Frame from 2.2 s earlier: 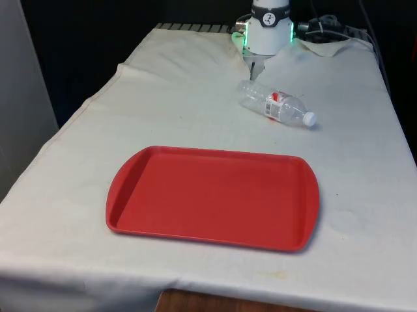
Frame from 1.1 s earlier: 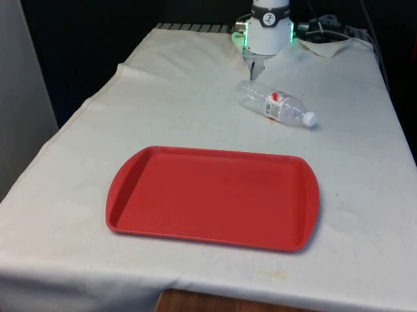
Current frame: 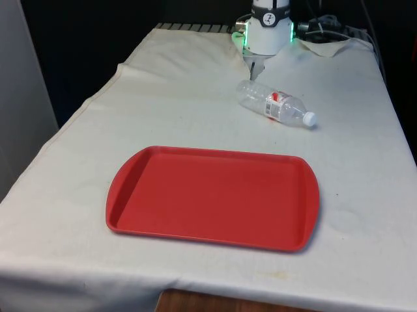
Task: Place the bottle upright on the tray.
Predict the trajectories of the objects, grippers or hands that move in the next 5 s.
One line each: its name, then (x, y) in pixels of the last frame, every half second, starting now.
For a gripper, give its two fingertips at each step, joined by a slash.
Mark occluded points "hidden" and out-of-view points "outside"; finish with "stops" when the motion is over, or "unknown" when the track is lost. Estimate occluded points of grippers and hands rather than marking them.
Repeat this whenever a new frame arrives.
black two-finger gripper: (275, 8)/(320, 8) (276, 20)/(321, 19) (274, 34)/(318, 32) (273, 47)/(316, 45) (272, 59)/(313, 56) (271, 69)/(311, 65) (269, 76)/(307, 72) (265, 80)/(302, 76) (262, 84)/(298, 80) (258, 89)/(293, 84) (258, 91)/(291, 86)

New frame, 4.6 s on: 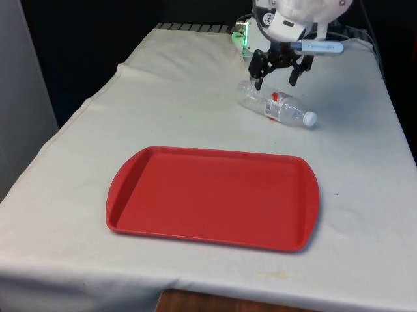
black two-finger gripper: (257, 90)/(292, 85) (258, 91)/(291, 86) (263, 93)/(297, 88) (263, 95)/(297, 89) (265, 92)/(298, 87) (267, 95)/(297, 88) (269, 100)/(294, 90) (267, 101)/(288, 89) (266, 98)/(283, 87) (274, 99)/(288, 87) (276, 102)/(289, 90)

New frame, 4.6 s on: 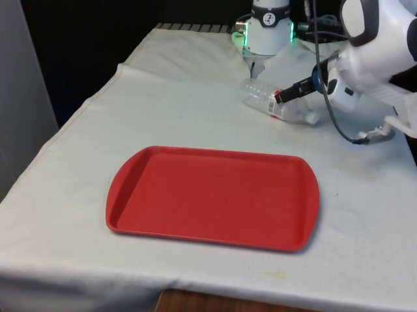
black two-finger gripper: (276, 99)/(289, 88) (275, 103)/(289, 90) (275, 106)/(288, 93) (274, 109)/(288, 96) (274, 108)/(290, 94) (275, 106)/(292, 92) (275, 107)/(292, 93) (277, 112)/(293, 97) (277, 112)/(293, 97) (281, 107)/(290, 97) (283, 105)/(291, 96)

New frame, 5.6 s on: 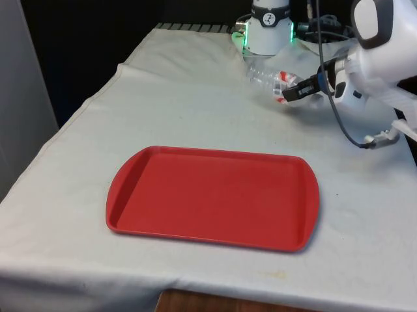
clear plastic bottle: (283, 86) (283, 79) (282, 71) (284, 66) (286, 64) (289, 61) (292, 60) (294, 61) (297, 65) (298, 69) (298, 74)
black two-finger gripper: (283, 95)/(291, 86) (283, 88)/(291, 79) (284, 80)/(291, 71) (286, 75)/(293, 66) (288, 71)/(295, 63) (291, 68)/(298, 60) (295, 66)/(302, 58) (298, 66)/(305, 58) (300, 70)/(308, 61) (301, 73)/(310, 64) (302, 76)/(312, 68)

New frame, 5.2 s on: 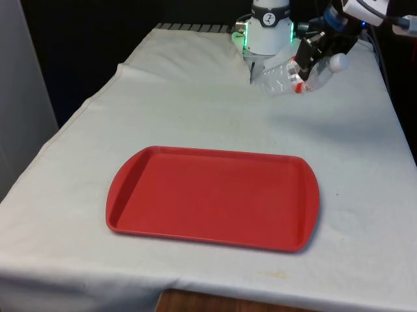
clear plastic bottle: (298, 75) (295, 81) (290, 85) (284, 87) (277, 89) (270, 91) (264, 92) (260, 94) (256, 97) (253, 99) (251, 99)
black two-finger gripper: (302, 78)/(312, 69) (297, 82)/(310, 73) (292, 86)/(306, 77) (285, 88)/(301, 79) (278, 89)/(295, 81) (270, 90)/(289, 82) (263, 90)/(282, 83) (258, 92)/(278, 86) (253, 94)/(274, 89) (249, 95)/(270, 91) (245, 96)/(268, 92)

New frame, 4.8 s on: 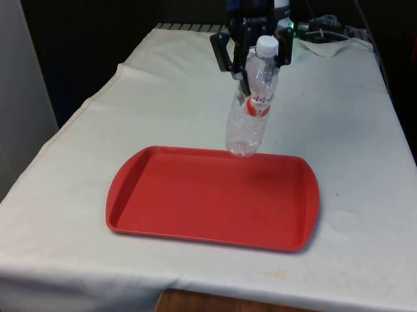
clear plastic bottle: (251, 99) (248, 103) (237, 110) (224, 116) (210, 124) (195, 131) (196, 131) (197, 133) (204, 137) (209, 141) (210, 142)
black two-finger gripper: (246, 96)/(268, 92) (241, 99)/(264, 96) (229, 106)/(253, 103) (215, 111)/(239, 108) (200, 119)/(224, 116) (185, 126)/(208, 124) (186, 126)/(209, 124) (187, 127)/(210, 125) (195, 132)/(218, 130) (199, 136)/(222, 134) (200, 137)/(223, 135)

